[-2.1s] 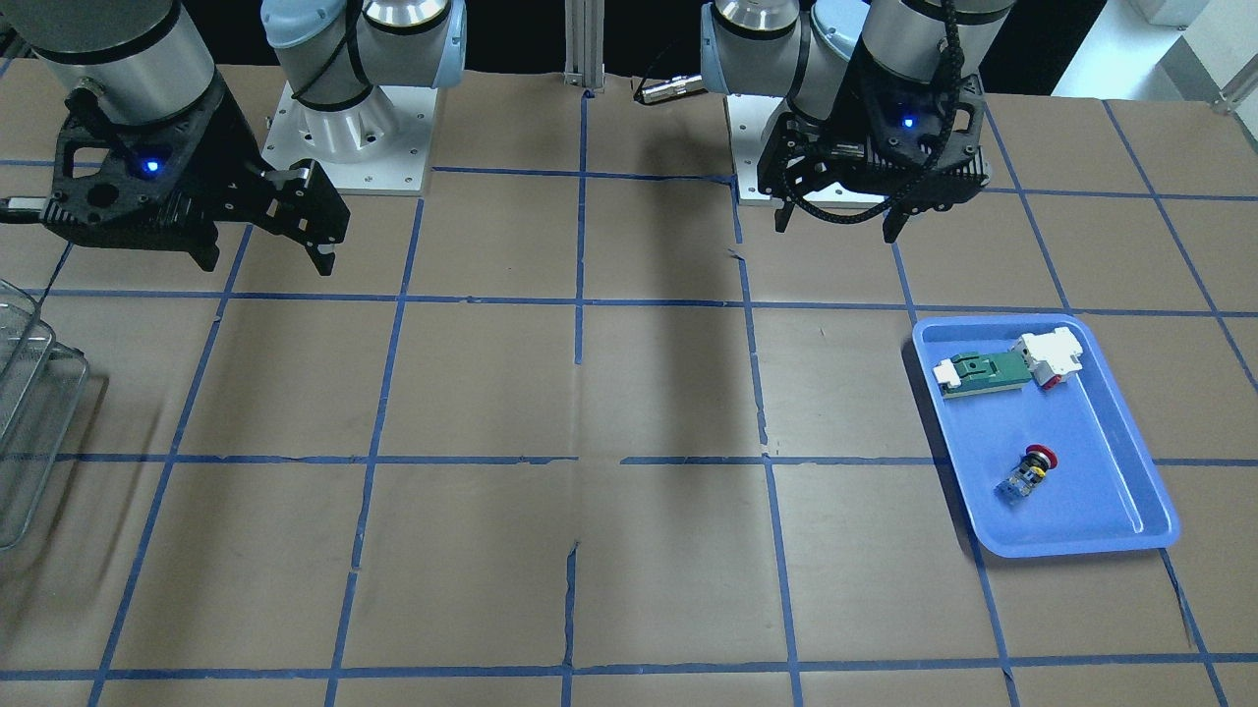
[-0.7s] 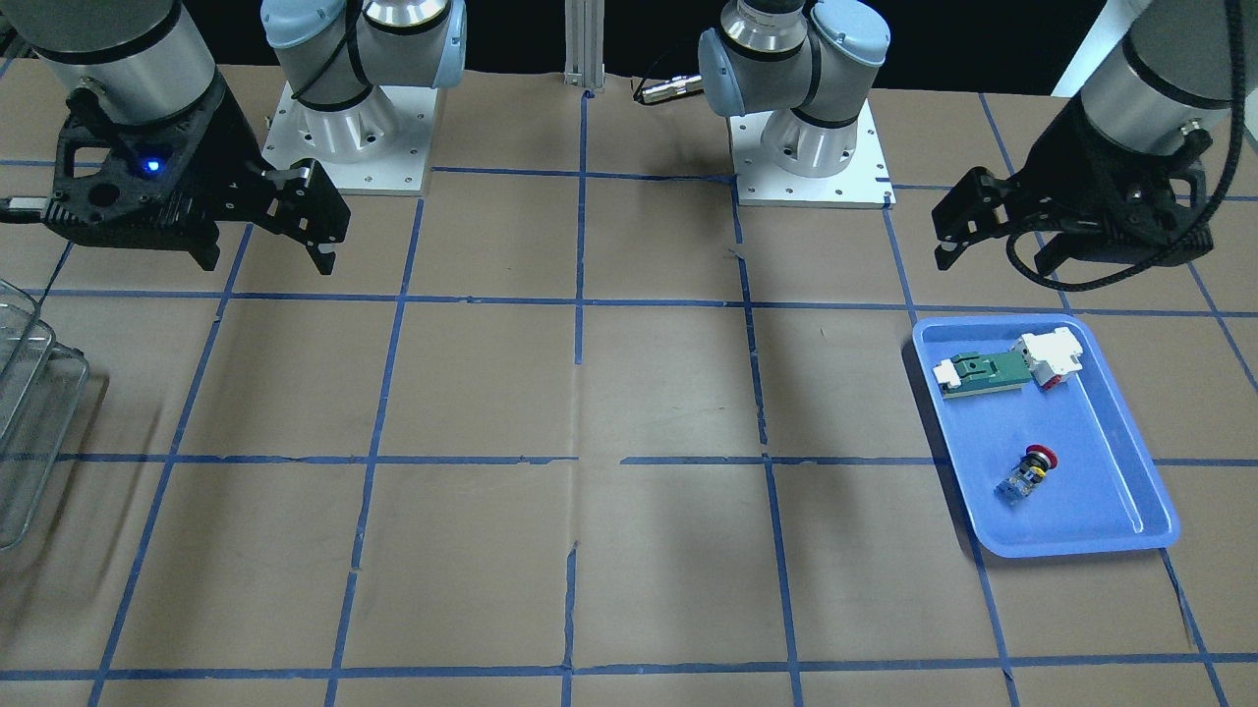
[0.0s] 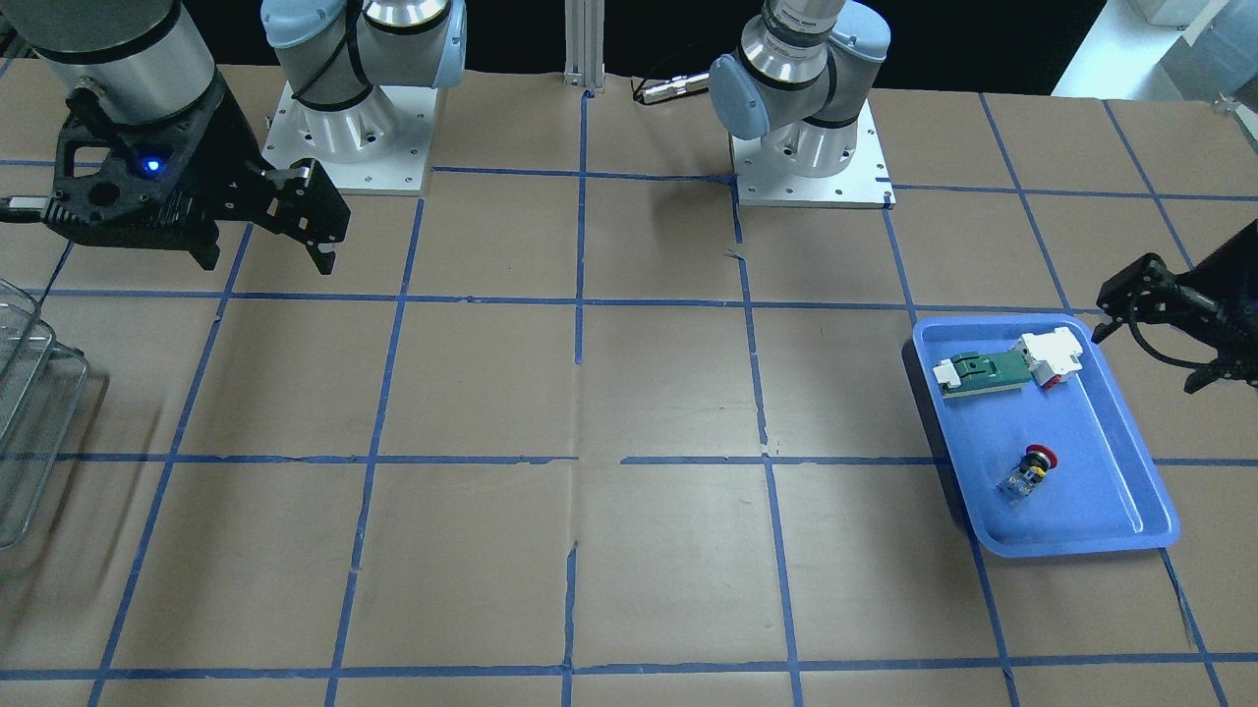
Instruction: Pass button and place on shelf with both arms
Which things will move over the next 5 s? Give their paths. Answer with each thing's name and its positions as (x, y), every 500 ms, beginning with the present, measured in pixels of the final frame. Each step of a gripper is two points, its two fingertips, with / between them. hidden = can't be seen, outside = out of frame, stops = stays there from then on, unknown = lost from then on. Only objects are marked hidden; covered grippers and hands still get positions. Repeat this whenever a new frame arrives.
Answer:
red-capped push button: (1028, 473) (1028, 473) (1028, 473) (1031, 472) (1044, 469) (1057, 466) (971, 444) (861, 417) (710, 369) (554, 318) (473, 277)
robot's left gripper: (1178, 383)/(1093, 338) (1159, 460)/(1088, 405) (1093, 487)/(1037, 432) (1069, 487)/(1021, 437) (1043, 474)/(1022, 451) (1068, 473)/(1046, 450) (1057, 447)/(1036, 419) (904, 432)/(892, 398) (705, 382)/(702, 346) (584, 346)/(586, 311) (460, 302)/(469, 272)
robot's right gripper: (324, 265)/(216, 261) (325, 265)/(217, 261) (325, 264)/(217, 260) (325, 264)/(217, 260) (325, 265)/(217, 261) (325, 263)/(216, 262) (304, 271)/(191, 272) (275, 265)/(159, 275) (235, 232)/(121, 287) (258, 213)/(168, 301) (323, 200)/(276, 279)

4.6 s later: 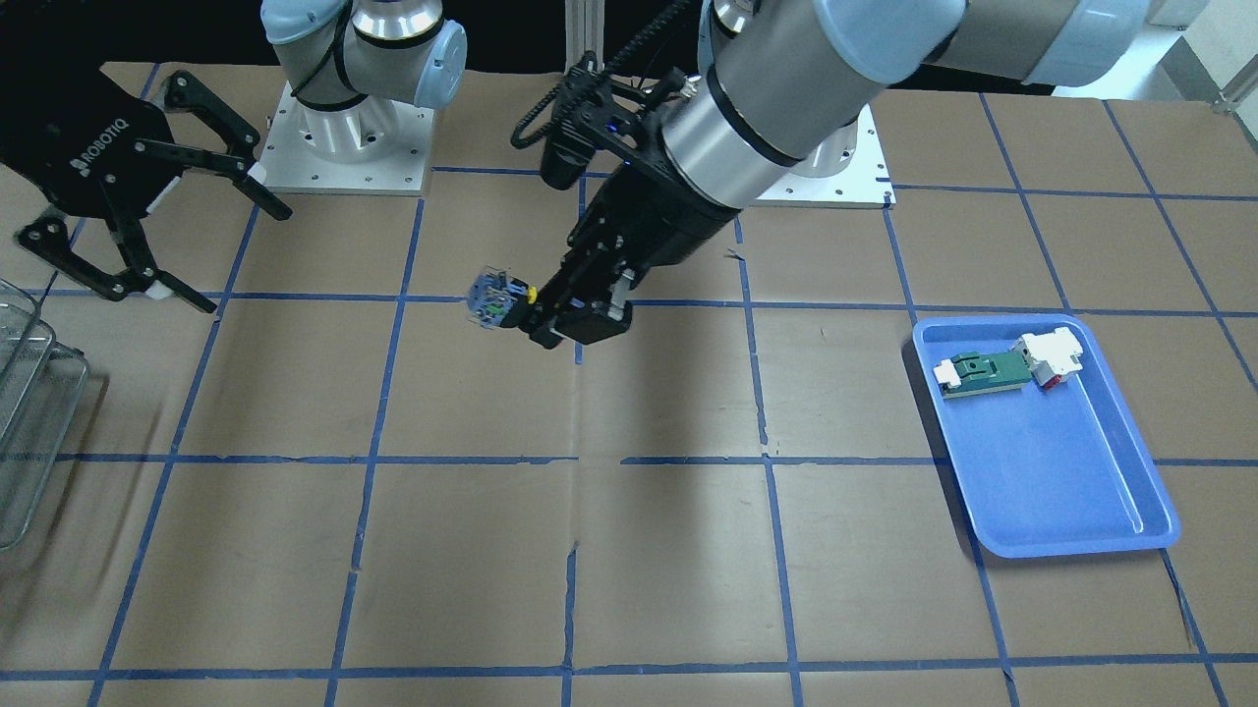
red-capped push button: (507, 302) (458, 266) (413, 231) (411, 226) (409, 222) (410, 221) (411, 220) (414, 227) (419, 237) (352, 265) (220, 310)
robot's left gripper: (536, 336)/(541, 302) (451, 294)/(461, 264) (442, 267)/(453, 239) (440, 260)/(451, 232) (438, 258)/(450, 231) (439, 257)/(450, 229) (439, 255)/(450, 227) (439, 257)/(450, 229) (440, 253)/(449, 228) (449, 243)/(460, 208) (551, 219)/(545, 138)
robot's right gripper: (284, 215)/(211, 303) (329, 186)/(288, 260) (328, 167)/(302, 228) (341, 149)/(307, 208) (365, 143)/(324, 204) (388, 149)/(354, 212) (413, 165)/(387, 230) (423, 167)/(402, 229) (425, 192)/(416, 215) (423, 194)/(415, 215) (396, 211)/(387, 233)

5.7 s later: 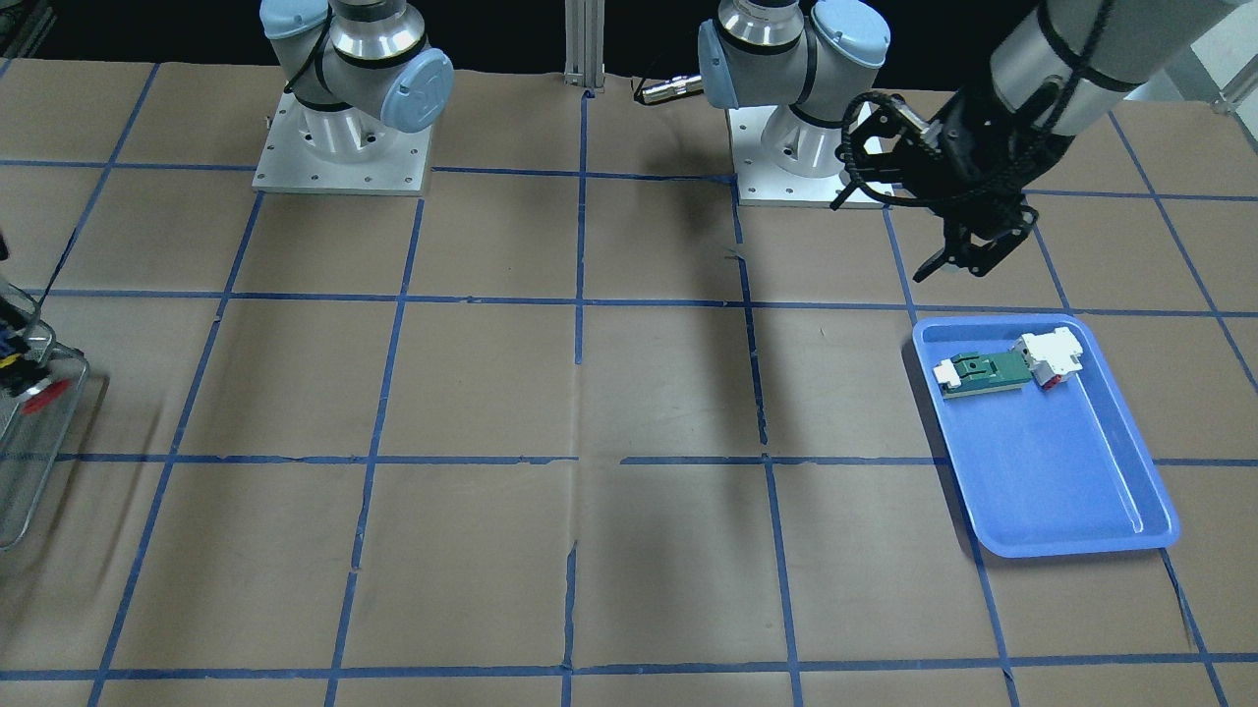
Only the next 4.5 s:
robot's left gripper: (911, 272)/(836, 207) (966, 230)/(876, 200) (948, 237)/(853, 225) (931, 244)/(836, 233) stops
robot's right gripper: (17, 328)/outside outside outside outside outside outside outside (137, 300)/(19, 343) (303, 272)/(190, 292) (293, 225)/(181, 223)

